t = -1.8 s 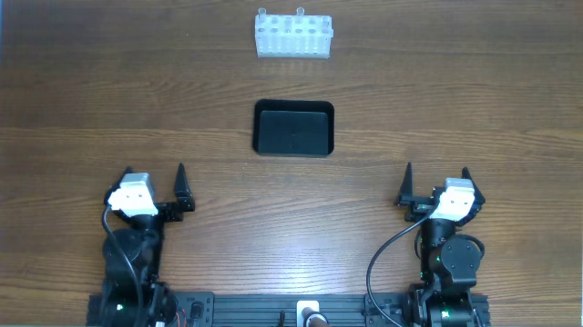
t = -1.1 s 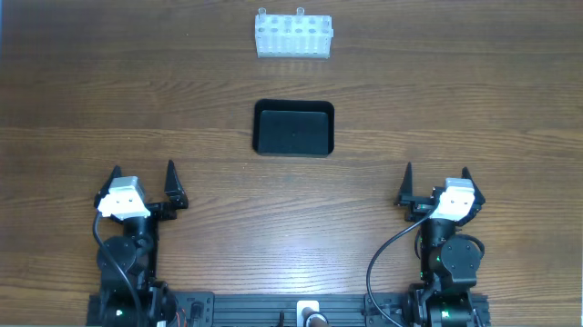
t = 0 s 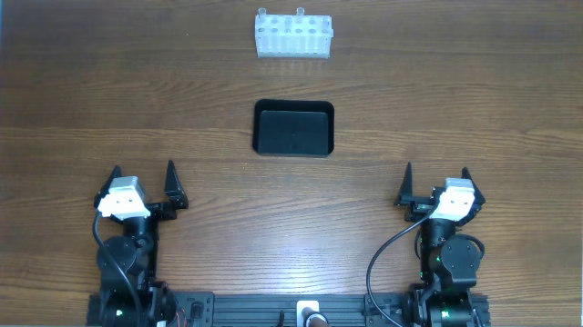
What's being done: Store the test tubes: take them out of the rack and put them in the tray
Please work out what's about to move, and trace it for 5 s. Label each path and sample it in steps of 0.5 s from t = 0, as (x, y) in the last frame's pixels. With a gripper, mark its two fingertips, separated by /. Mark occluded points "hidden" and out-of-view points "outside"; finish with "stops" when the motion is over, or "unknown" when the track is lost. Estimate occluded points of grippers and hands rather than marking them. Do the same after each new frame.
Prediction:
robot's left gripper: (120, 167)/(169, 161) (120, 167)/(169, 161) (122, 129)/(175, 132) (172, 38)/(220, 44) (230, 1)/(274, 7) outside/(280, 5) (244, 6)/(279, 9) (251, 10)/(272, 11) (257, 11)/(269, 12) stops

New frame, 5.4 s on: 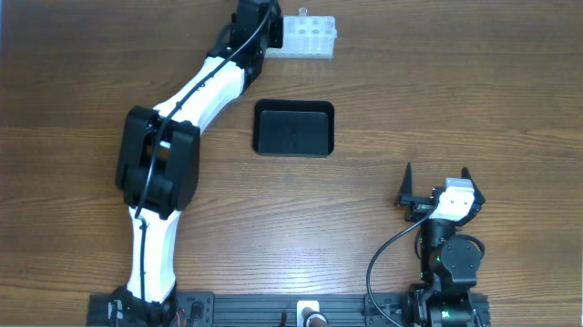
robot's left gripper: (265, 9)/(269, 9) outside (267, 39)/(273, 40) (259, 91)/(264, 91) (261, 107)/(266, 107) (263, 108)/(270, 108) (264, 62)/(286, 61) (286, 10)/(315, 9) (282, 17)/(310, 17) (287, 21)/(310, 21) (292, 21)/(306, 21)

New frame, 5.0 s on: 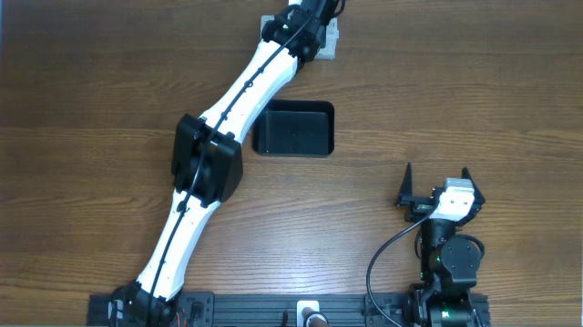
robot's left gripper: (292, 21)/(306, 21) (293, 20)/(301, 20) (295, 20)/(299, 20) (296, 14)/(300, 14) outside (279, 73)/(285, 72) (278, 97)/(283, 96) (276, 108)/(280, 108) (276, 111)/(281, 110) (277, 114)/(283, 114) (270, 90)/(293, 89)

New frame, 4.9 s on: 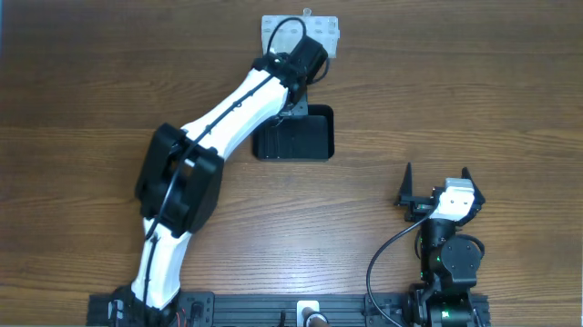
robot's left gripper: (272, 106)/(289, 105) outside (105, 112)/(155, 104) (130, 151)/(179, 153) (146, 164)/(191, 166) (146, 164)/(191, 166) (146, 164)/(191, 166) (143, 165)/(189, 166) (149, 162)/(197, 170) stops
robot's right gripper: (411, 165)/(462, 169) (411, 165)/(462, 169) (411, 165)/(462, 169) (411, 165)/(462, 169) (411, 165)/(462, 169) (411, 165)/(462, 169) (411, 165)/(462, 169) (414, 165)/(465, 169) (413, 165)/(465, 169) (418, 153)/(471, 158) (359, 70)/(412, 62)

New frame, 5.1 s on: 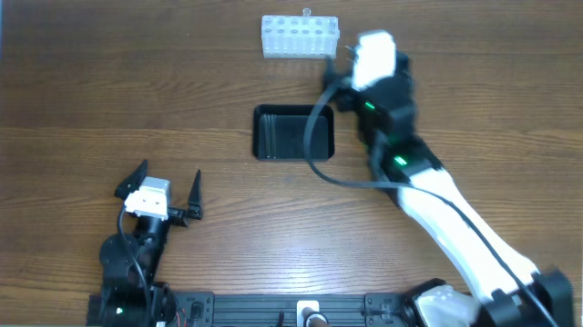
robot's right gripper: (329, 56)/(381, 45) (282, 22)/(330, 16) (281, 12)/(325, 13) (281, 2)/(324, 5) (283, 4)/(320, 7) (295, 9)/(318, 11) (303, 10)/(313, 11) (306, 11)/(310, 11) (306, 11)/(310, 11) outside (291, 66)/(294, 66)

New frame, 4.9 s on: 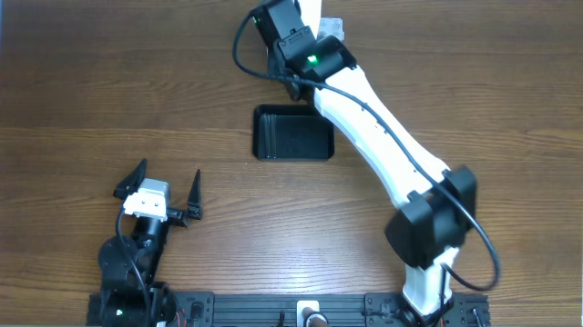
clear test tube: hidden (285, 120) (286, 124) (287, 130) (286, 134) (288, 135) (290, 135) stops
robot's right gripper: (297, 45)/(301, 45) (285, 93)/(288, 93) (287, 102)/(290, 102) (287, 105)/(290, 105) (286, 110)/(289, 110) (286, 113)/(291, 114) (274, 116)/(292, 115) (290, 27)/(322, 26) (321, 16)/(350, 12) (326, 17)/(337, 16) (331, 18)/(334, 17)

